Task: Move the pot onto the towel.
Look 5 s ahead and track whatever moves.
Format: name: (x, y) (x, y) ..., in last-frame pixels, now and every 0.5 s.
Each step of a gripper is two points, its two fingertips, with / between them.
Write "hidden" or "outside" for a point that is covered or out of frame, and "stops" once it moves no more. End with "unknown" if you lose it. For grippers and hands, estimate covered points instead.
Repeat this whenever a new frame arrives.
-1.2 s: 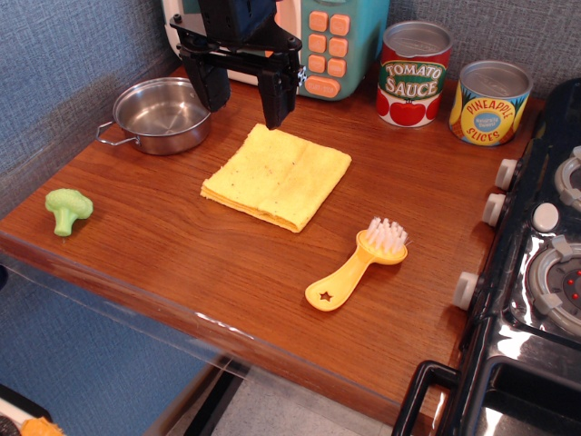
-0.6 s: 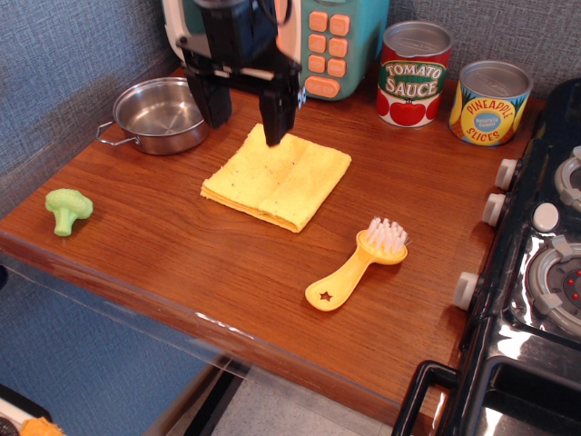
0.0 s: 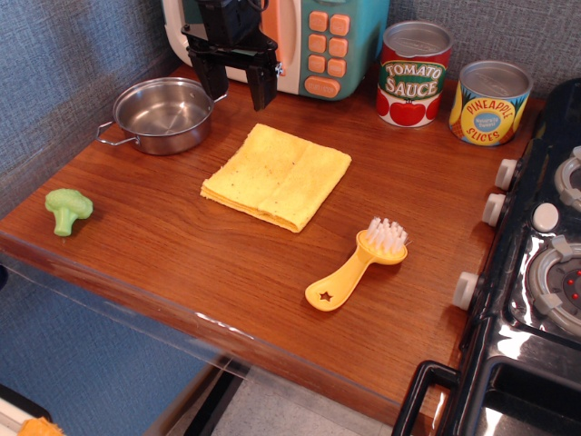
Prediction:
silver metal pot: (163, 115) (163, 115) (163, 115) (161, 114) (159, 111) (151, 94) (202, 99) (239, 126) (254, 142) (266, 148) (271, 153)
black robot gripper: (218, 98)/(258, 110) (197, 107)/(238, 121) (176, 116)/(218, 132) (174, 119)/(207, 132) (183, 118)/(202, 126) (186, 104)/(192, 108) (244, 115)/(250, 120) (283, 144)/(290, 149) (294, 161)/(301, 166) (296, 162)/(311, 169) (282, 138)/(321, 150)

